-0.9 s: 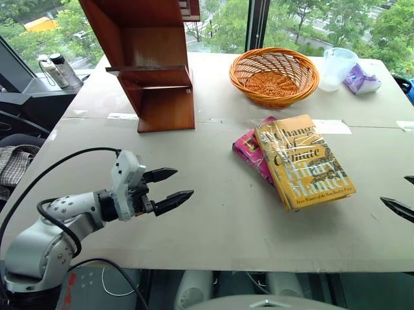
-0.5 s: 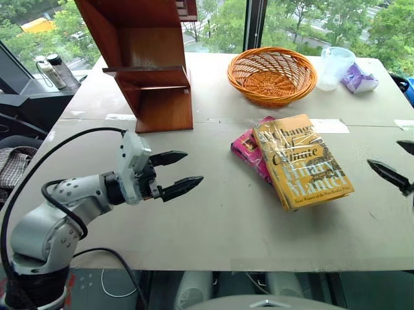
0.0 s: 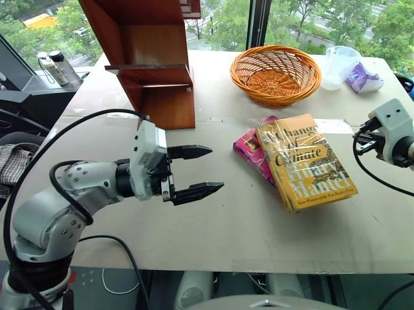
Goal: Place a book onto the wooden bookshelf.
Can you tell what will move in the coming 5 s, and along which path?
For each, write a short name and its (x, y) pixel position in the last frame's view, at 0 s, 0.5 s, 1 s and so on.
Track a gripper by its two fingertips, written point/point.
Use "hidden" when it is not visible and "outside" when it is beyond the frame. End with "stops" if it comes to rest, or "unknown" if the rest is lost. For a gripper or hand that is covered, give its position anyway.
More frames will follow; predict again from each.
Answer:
yellow hardcover book: (303, 161) (298, 162) (285, 167) (280, 169) (279, 168) (273, 167) (232, 115) (184, 1) (165, 35) (154, 47) (149, 54)
left gripper: (213, 150)/(224, 184) (212, 164)/(226, 197) (208, 176)/(224, 195) (228, 172)/(231, 183) (252, 164)/(247, 175) (253, 162)/(248, 171) (220, 123)/(214, 129) (199, 15)/(191, 22) (162, 25)/(160, 44) (151, 35)/(154, 54) (145, 33)/(152, 72)
right gripper: (358, 126)/(353, 137) (319, 145)/(315, 165) (337, 142)/(327, 159) (363, 155)/(350, 183) (369, 165)/(357, 203) (351, 148)/(339, 189) (341, 120)/(327, 157) (346, 98)/(329, 130) (349, 96)/(327, 128) (355, 85)/(330, 120) (355, 78)/(328, 112)

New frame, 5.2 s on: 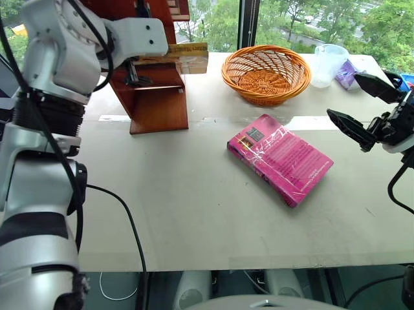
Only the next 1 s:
left gripper: (145, 28)/(153, 82) (186, 38)/(209, 72) (195, 140)/(214, 155)
right gripper: (353, 75)/(327, 110) (353, 77)/(330, 112) (382, 130)/(358, 156)

